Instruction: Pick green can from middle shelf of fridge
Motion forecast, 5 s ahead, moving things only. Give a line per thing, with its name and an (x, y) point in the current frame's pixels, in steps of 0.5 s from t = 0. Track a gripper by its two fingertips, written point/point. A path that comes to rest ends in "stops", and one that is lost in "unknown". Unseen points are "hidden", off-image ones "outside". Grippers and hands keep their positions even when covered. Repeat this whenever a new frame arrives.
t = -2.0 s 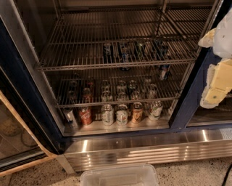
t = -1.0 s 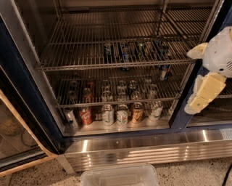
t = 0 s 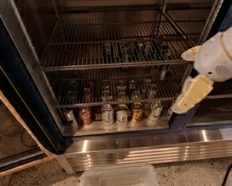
gripper: (173, 110)/(182, 56) (152, 118)/(169, 70) (140, 111)/(159, 68) (131, 112)/(156, 72) (117, 118)/(147, 82) (111, 114)/(143, 77) (110, 113)/(143, 77) (112, 111)/(148, 81) (119, 106)/(160, 82) (113, 104)/(154, 81) (112, 98)/(154, 78)

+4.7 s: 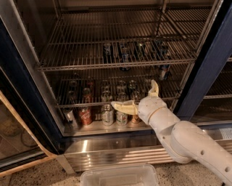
gripper: (112, 104)/(153, 81) (112, 96)/(155, 77) (116, 87)/(158, 74) (118, 80)/(159, 70) (118, 76)/(158, 68) (118, 72)/(157, 65) (117, 68)/(156, 61) (119, 64)/(153, 56) (127, 60)/(148, 57) (131, 62)/(152, 59) (132, 62)/(154, 59)

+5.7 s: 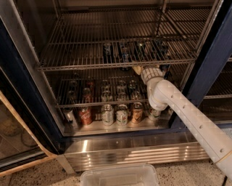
gripper: (132, 61)/(154, 59) (132, 58)/(152, 56) (134, 55)/(152, 53) (135, 55)/(152, 53) (136, 55)/(152, 53) (136, 55)/(152, 52) (136, 54)/(152, 52) (136, 54)/(152, 52) (136, 53)/(151, 49) (135, 51)/(150, 46) (134, 50)/(148, 43)

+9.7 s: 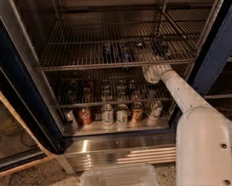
green can: (140, 50) (140, 50) (141, 51) (142, 52) (142, 54) (143, 55) (144, 57) (144, 60) (145, 64) (145, 65) (146, 70)
gripper: (134, 48)/(146, 45) (135, 49)/(146, 45) (135, 50)/(147, 46) (136, 51)/(149, 47) (136, 52)/(149, 48) (136, 54)/(150, 50) (137, 56)/(151, 52) (136, 59)/(152, 56) (136, 64)/(153, 61) (136, 65)/(154, 62) (137, 69)/(155, 67)

